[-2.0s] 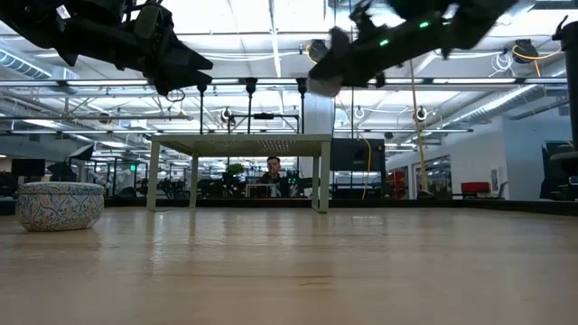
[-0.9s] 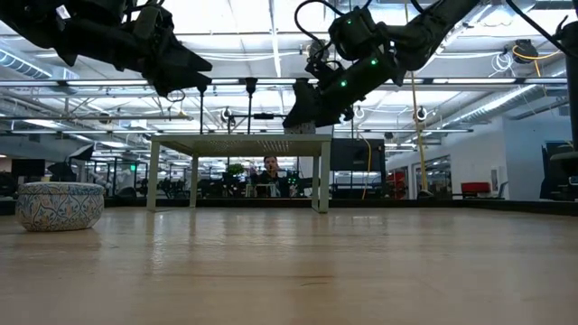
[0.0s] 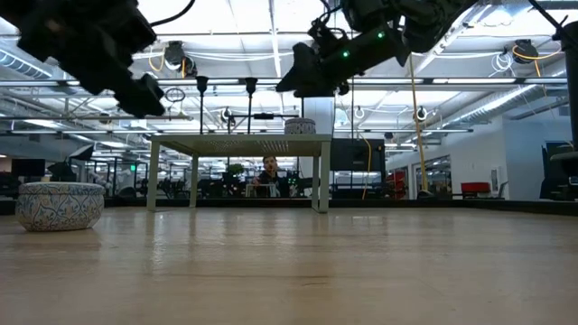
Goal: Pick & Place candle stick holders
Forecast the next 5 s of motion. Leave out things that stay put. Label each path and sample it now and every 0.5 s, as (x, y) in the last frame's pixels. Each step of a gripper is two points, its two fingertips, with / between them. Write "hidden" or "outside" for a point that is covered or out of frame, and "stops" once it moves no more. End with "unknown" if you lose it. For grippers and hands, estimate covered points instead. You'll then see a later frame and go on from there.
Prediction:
blue and yellow floral candle holder: (61, 206) (61, 206) (61, 206) (64, 206) (76, 205) (103, 195) (149, 169) (208, 97) (219, 101) (218, 124) (209, 126)
robot's left gripper: (164, 113)/(141, 94) (135, 108)/(99, 88) (119, 152)/(73, 137) (100, 184)/(41, 171) (104, 210)/(46, 207) (127, 203)/(86, 207) (171, 171)/(143, 170) (221, 94)/(220, 84) (238, 83)/(247, 79) (216, 122)/(228, 121) (200, 134)/(214, 134)
robot's right gripper: (278, 91)/(294, 97) (265, 78)/(281, 87) (264, 79)/(277, 88) (264, 72)/(273, 80) (272, 88)/(279, 93) (274, 91)/(281, 96) (274, 91)/(281, 96) (269, 81)/(277, 88) (265, 75)/(274, 83) (269, 81)/(277, 88) (271, 87)/(280, 95)

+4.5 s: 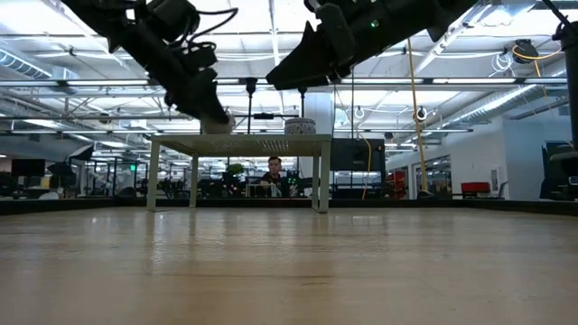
blue and yellow floral candle holder: (218, 124) (209, 126) (200, 128) stops
robot's left gripper: (216, 122)/(228, 121) (200, 134)/(214, 134) (192, 139)/(205, 141) (192, 137)/(203, 139) (193, 135)/(206, 137) (195, 122)/(207, 122) (205, 80)/(210, 68) (214, 66)/(205, 47) (223, 99)/(213, 78) (248, 83)/(239, 60) (253, 75)/(245, 49)
robot's right gripper: (269, 81)/(277, 88) (271, 87)/(280, 95) (273, 90)/(282, 98) (273, 90)/(282, 98) (273, 90)/(282, 98) (273, 89)/(282, 97) (281, 93)/(286, 99) outside/(386, 41) outside outside outside

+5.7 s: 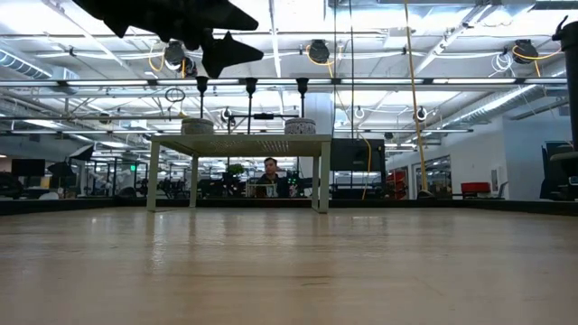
teal patterned candle holder: hidden hidden (514, 208) (500, 207) (504, 207) (424, 146) (344, 86) (280, 91) (257, 105) (254, 97) (240, 105)
robot's left gripper: (263, 56)/(256, 28) (263, 54)/(257, 26) (258, 65)/(252, 37) (259, 64)/(252, 37) (258, 66)/(250, 40) (255, 61)/(248, 33) (218, 20)/outside (210, 35)/(204, 11) (206, 41)/(201, 19) (206, 42)/(200, 20) (206, 44)/(202, 24)
robot's right gripper: outside outside (479, 227)/(461, 222) (482, 230)/(466, 228) (510, 249)/(488, 240) (465, 211)/(457, 212) (332, 67)/(339, 82) (241, 88)/(258, 93) (246, 120)/(263, 121) (232, 97)/(245, 100) (221, 106)/(234, 109)

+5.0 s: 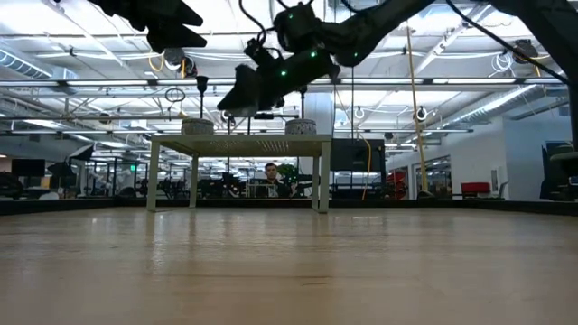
teal patterned candle holder: (240, 105) (245, 123) (247, 127) stops
robot's left gripper: (206, 44)/(202, 24) (206, 45)/(201, 25) (203, 49)/(198, 30) (201, 48)/(199, 34) (168, 41)/(167, 37) (143, 52)/(143, 52) (154, 83)/(153, 83) (157, 98)/(157, 98) (155, 111)/(154, 110) (153, 115)/(153, 115) (154, 115)/(153, 114)
robot's right gripper: (221, 106)/(234, 109) (225, 129)/(240, 130) (223, 125)/(239, 126) (228, 87)/(243, 91) (299, 51)/(302, 56) (379, 64)/(379, 64) (420, 88)/(420, 88) (432, 88)/(432, 88) (435, 107)/(435, 107) stops

